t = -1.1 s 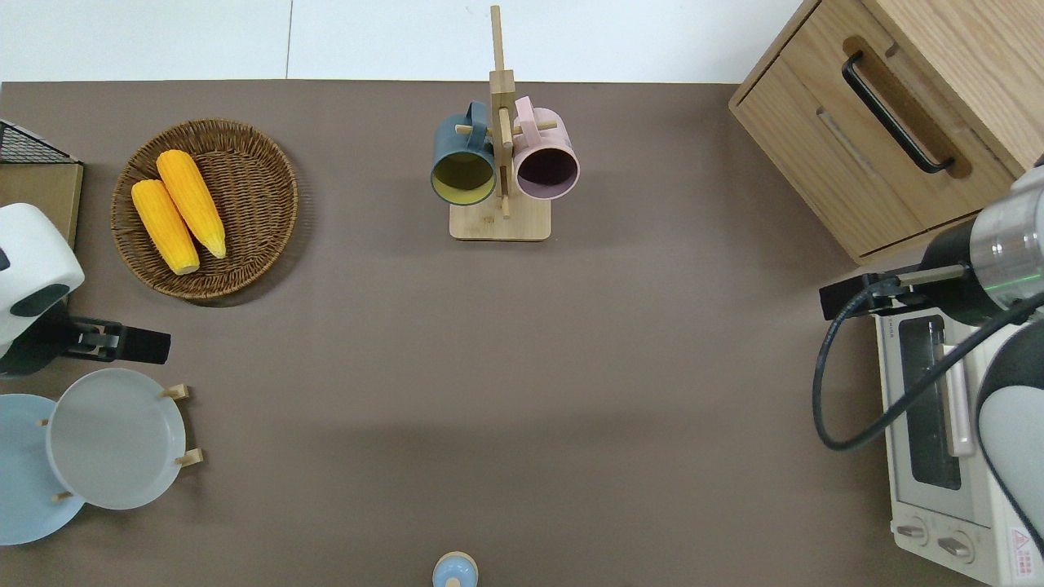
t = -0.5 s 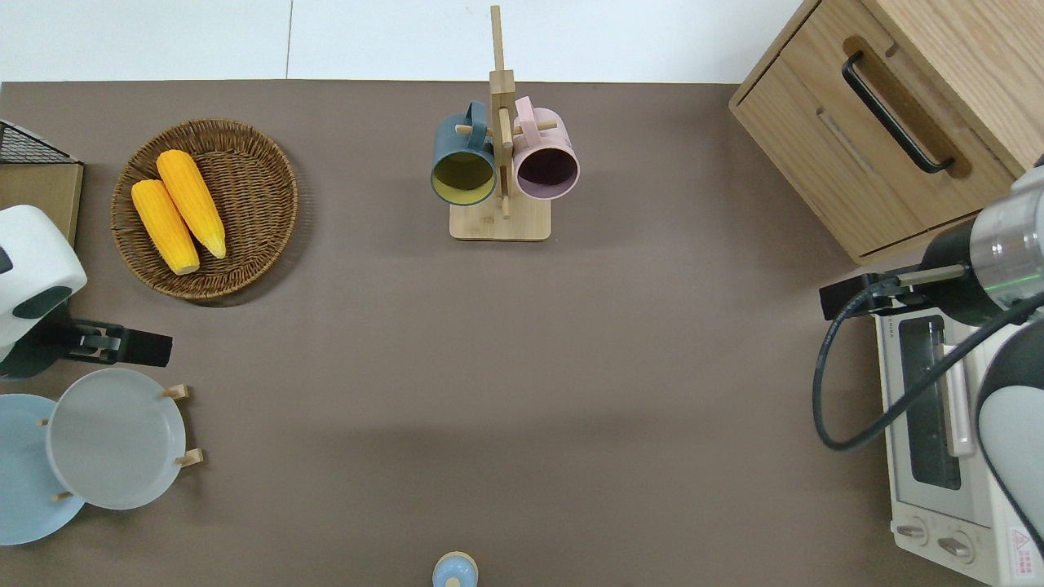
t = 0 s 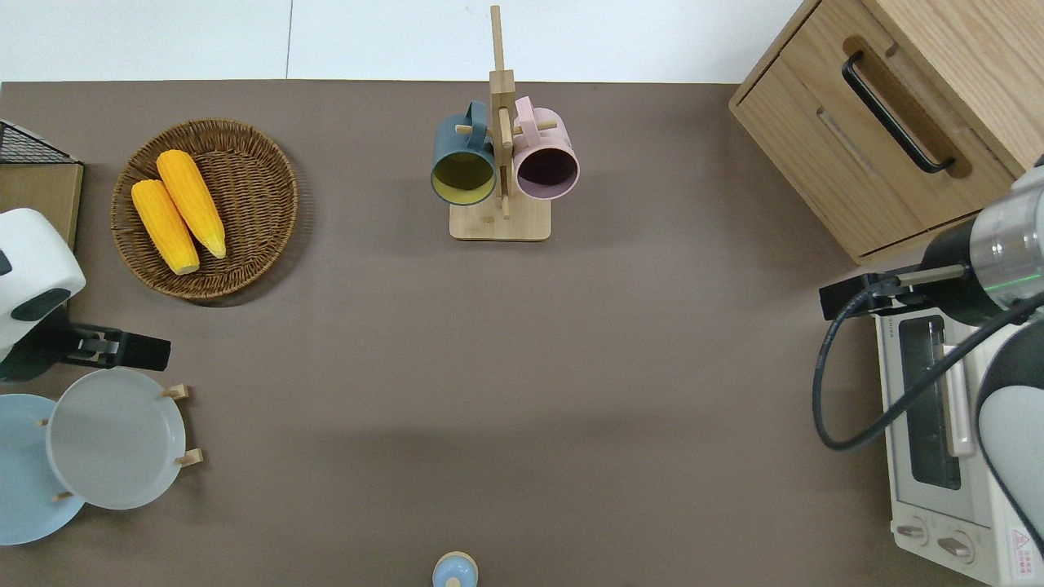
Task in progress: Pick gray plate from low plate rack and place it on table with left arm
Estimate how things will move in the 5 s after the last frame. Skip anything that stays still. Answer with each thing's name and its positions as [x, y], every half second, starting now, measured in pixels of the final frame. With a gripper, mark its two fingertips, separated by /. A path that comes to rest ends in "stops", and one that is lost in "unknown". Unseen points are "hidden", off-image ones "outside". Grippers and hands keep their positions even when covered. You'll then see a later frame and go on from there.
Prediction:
gray plate: [116, 439] [116, 439] [116, 439] [116, 439] [116, 439] [116, 439] [116, 439] [116, 439] [117, 439] [87, 449] [69, 464]
left gripper: [170, 355]/[166, 355] [128, 362]/[127, 362] [42, 382]/[48, 382] [41, 405]/[48, 403] [55, 416]/[62, 413] [86, 426]/[91, 423] [103, 432]/[108, 428] [103, 435]/[108, 430] [97, 434]/[102, 430] [58, 440]/[63, 437] [34, 450]/[38, 446]

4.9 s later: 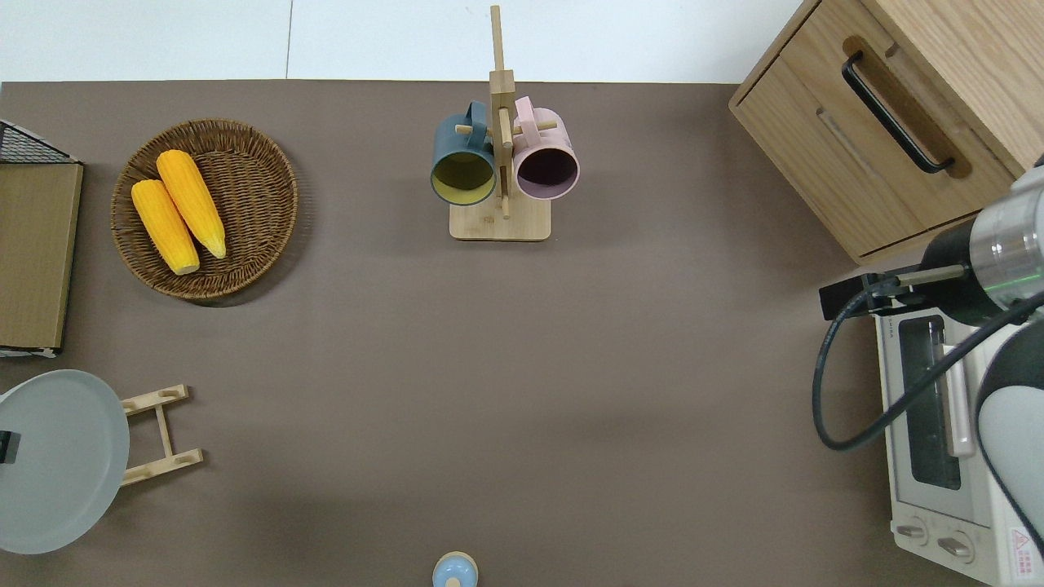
gray plate: [51, 461] [118, 471] [181, 463] [254, 452] [278, 448] [295, 444] [304, 441] [326, 440] [343, 439] stops
left gripper: [15, 448]/[20, 445] [85, 453]/[90, 450] [139, 447]/[144, 448] [217, 438]/[220, 441] [245, 433]/[246, 437] [265, 430]/[265, 433] [272, 427]/[272, 430] [291, 425]/[290, 428] [294, 415]/[293, 418] [251, 382]/[254, 385] [213, 372]/[217, 375]

